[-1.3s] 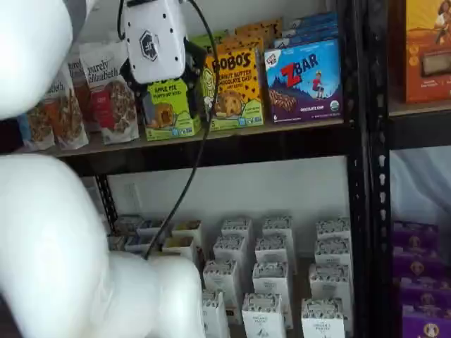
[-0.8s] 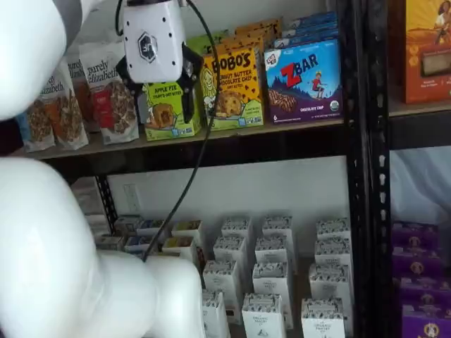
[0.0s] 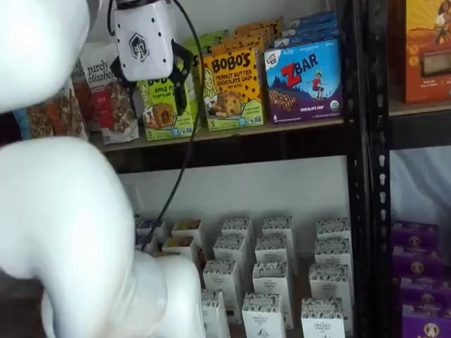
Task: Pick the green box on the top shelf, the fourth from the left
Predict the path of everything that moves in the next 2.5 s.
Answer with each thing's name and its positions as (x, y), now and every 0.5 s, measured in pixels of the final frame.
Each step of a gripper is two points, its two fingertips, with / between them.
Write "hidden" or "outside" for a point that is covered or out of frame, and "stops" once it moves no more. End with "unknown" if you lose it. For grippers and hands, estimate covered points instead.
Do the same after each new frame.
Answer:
white gripper with black fingers: (135, 118)/(180, 115) (128, 115)/(171, 109) (120, 113)/(163, 107) (119, 111)/(160, 105) (121, 107)/(162, 101) (123, 105)/(163, 99)

